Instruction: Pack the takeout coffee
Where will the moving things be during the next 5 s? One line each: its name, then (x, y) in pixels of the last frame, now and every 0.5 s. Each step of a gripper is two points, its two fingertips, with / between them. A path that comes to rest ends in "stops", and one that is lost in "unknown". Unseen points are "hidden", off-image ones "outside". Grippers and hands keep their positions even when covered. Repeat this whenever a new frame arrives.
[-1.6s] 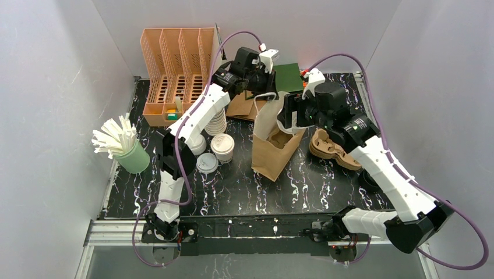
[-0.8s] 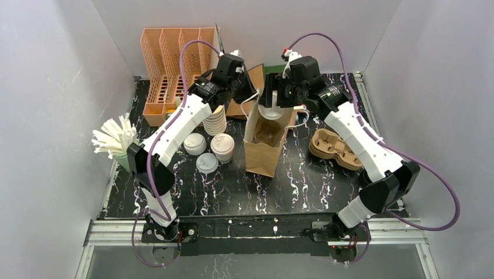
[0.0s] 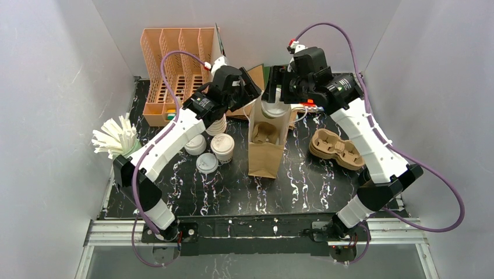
brown paper bag: (267, 139) (267, 139) (265, 140) (260, 141) (262, 136) (264, 133) (269, 131) (277, 127) (278, 134) (278, 140) (278, 140)
green coffee cup with white lid: (274, 106) (273, 106) (271, 108) (266, 112) (264, 106) (263, 120) (267, 132) (272, 136) (276, 138) (277, 141) (274, 142)
single brown pulp cup carrier: (266, 135) (266, 135) (265, 136) (262, 137) (265, 132) (264, 135) (267, 139) (275, 142) (280, 149) (279, 153) (275, 153)
robot's left gripper: (244, 99)/(259, 89) (245, 85)/(259, 83) (256, 95)/(260, 96) (249, 98)/(250, 97) (251, 93)/(252, 92) (247, 90)/(248, 89) (242, 93)/(243, 92) (257, 93)/(258, 92) (267, 102)/(268, 102) (272, 108)/(272, 108) (270, 106)/(271, 106)
robot's right gripper: (264, 96)/(284, 97) (267, 97)/(289, 96) (258, 99)/(279, 100) (254, 108)/(275, 107) (253, 93)/(275, 92) (250, 110)/(271, 107) (254, 127)/(275, 125) (263, 129)/(283, 127) (268, 128)/(289, 125) (267, 135)/(286, 131) (265, 136)/(283, 132)

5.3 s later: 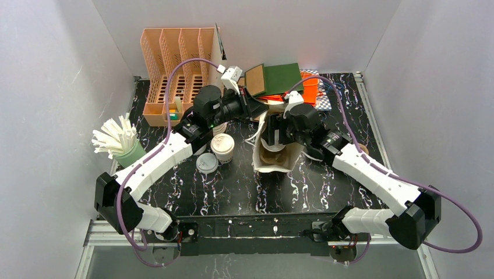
brown paper bag: (277, 140) (276, 140) (273, 146) (273, 146) (273, 149) (270, 152) (267, 149) (263, 145) (268, 142) (271, 131) (273, 129)
green coffee cup with white lid: (272, 142) (271, 145) (267, 149) (268, 144) (267, 141) (265, 141) (262, 139) (262, 137) (265, 142) (267, 136) (272, 139)
single brown pulp cup carrier: (273, 152) (271, 153) (267, 157) (268, 157) (269, 157) hidden hidden hidden (266, 148) (267, 139) (268, 132)
robot's left gripper: (268, 106)/(268, 106) (266, 106)/(266, 106) (260, 114)/(261, 115) (257, 115)/(257, 115) (254, 116)/(255, 116) (255, 119)/(256, 119) (251, 115)/(252, 115) (248, 113)/(249, 113) (248, 107)/(249, 107) (251, 98)/(252, 98) (254, 98)/(254, 99)
robot's right gripper: (264, 134)/(282, 130) (261, 140)/(279, 135) (257, 144)/(274, 139) (258, 140)/(274, 134) (258, 135)/(274, 128) (255, 137)/(270, 130) (250, 135)/(266, 127) (251, 142)/(267, 135) (257, 138)/(273, 131) (260, 131)/(277, 125) (275, 122)/(275, 122)

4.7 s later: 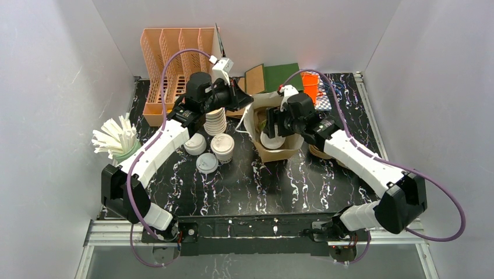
brown paper bag: (273, 128) (273, 131) (274, 134) (274, 138) (274, 139) (273, 137) (273, 135) (271, 130) (269, 125) (273, 122) (276, 119)
green coffee cup with white lid: (271, 137) (274, 140) (277, 142) (278, 143) (278, 145) (277, 145) (278, 144) hidden hidden (275, 133) (276, 122)
robot's left gripper: (252, 98)/(253, 98) (254, 102)/(255, 102) (255, 99)/(256, 99) (256, 99)/(257, 99) (255, 103)/(256, 103) (255, 100)/(256, 101) (254, 99)/(255, 99) (258, 88)/(258, 88) stops
robot's right gripper: (265, 129)/(281, 125) (271, 121)/(273, 121) (260, 140)/(280, 133) (265, 145)/(285, 138) (269, 148)/(284, 142) (272, 136)/(284, 132) (272, 135)/(282, 131) (264, 142)/(283, 134) (259, 142)/(279, 136) (264, 139)/(281, 135) (269, 122)/(288, 120)

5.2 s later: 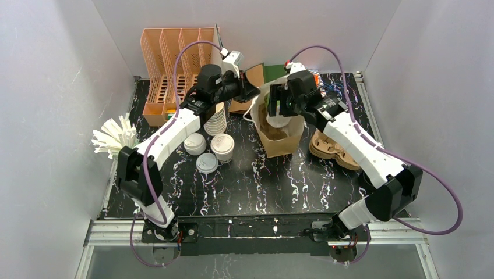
brown paper bag: (277, 119) (269, 117) (264, 110) stops
green coffee cup with white lid: (277, 113) (274, 92) (288, 127) (289, 178) (292, 186) (291, 183) stops
single brown pulp cup carrier: (272, 125) (272, 119) (269, 116) (263, 113) stops
robot's left gripper: (259, 90)/(260, 91) (251, 82)/(252, 82) (250, 77)/(252, 77) (250, 74)/(251, 74) (249, 76)/(250, 76) (249, 76)/(250, 76) (242, 76)/(252, 78) (224, 68)/(247, 71) (209, 82)/(234, 79) (202, 91)/(227, 87) (209, 93)/(234, 92)
robot's right gripper: (269, 108)/(288, 107) (264, 83)/(283, 82) (281, 126)/(298, 127) (280, 173)/(298, 180) (283, 180)/(300, 188) (283, 172)/(304, 181) (289, 159)/(311, 166) (283, 168)/(307, 167) (277, 172)/(301, 171) (279, 174)/(303, 175) (281, 178)/(305, 179)

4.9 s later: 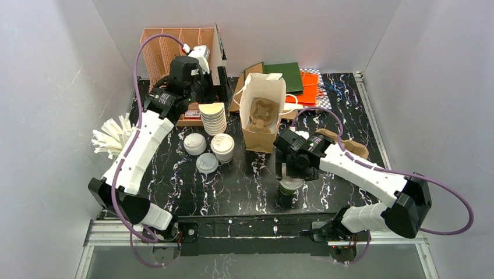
green coffee cup with white lid: (289, 181) (289, 180) (289, 177) (290, 177) (290, 176) (288, 166) (286, 158) (286, 156) (287, 156) (287, 156) (280, 146)
robot's left gripper: (208, 94)/(233, 92) (214, 93)/(238, 93) (219, 94)/(242, 95) (219, 94)/(242, 94) (223, 97)/(245, 97) (226, 98)/(247, 98) (220, 83)/(243, 83) (253, 61)/(264, 62) (265, 88)/(270, 90) (241, 89)/(254, 91) (240, 95)/(251, 96)
robot's right gripper: (281, 178)/(305, 179) (281, 177)/(303, 178) (280, 175)/(304, 174) (280, 174)/(304, 173) (281, 172)/(303, 171) (279, 163)/(300, 162) (281, 156)/(301, 154) (280, 153)/(300, 150) (282, 154)/(302, 150) (283, 154)/(303, 150) (281, 150)/(300, 146)

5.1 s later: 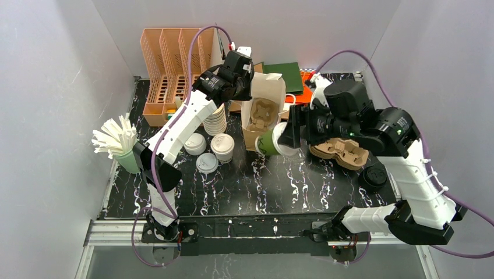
brown paper bag: (262, 113) (261, 114) (271, 120) (267, 125) (270, 133) (274, 138) (274, 143) (274, 144) (273, 143) stops
green coffee cup with white lid: (276, 140) (271, 110) (267, 103) (270, 123) (273, 130) (278, 133) (275, 130) (272, 131) (269, 135) (268, 136) (274, 136)
single brown pulp cup carrier: (262, 115) (262, 116) (267, 120) (266, 130) (267, 140) (270, 147) (270, 146) (269, 145) (269, 145) (268, 143) hidden
robot's left gripper: (244, 94)/(248, 94) (247, 95)/(248, 94) (248, 100)/(249, 99) (247, 110)/(248, 109) (248, 122)/(250, 122) (261, 128)/(262, 128) (256, 129)/(257, 130) (250, 127)/(251, 127) (253, 127)/(255, 127) (247, 124)/(257, 126) (255, 128)/(256, 128)
robot's right gripper: (279, 139)/(298, 135) (268, 108)/(290, 106) (261, 99)/(283, 98) (263, 121)/(284, 119) (265, 129)/(286, 126) (270, 134)/(291, 130) (267, 131)/(287, 127) (264, 130)/(282, 126) (263, 134)/(281, 130) (260, 134)/(277, 129) (268, 136)/(286, 131)

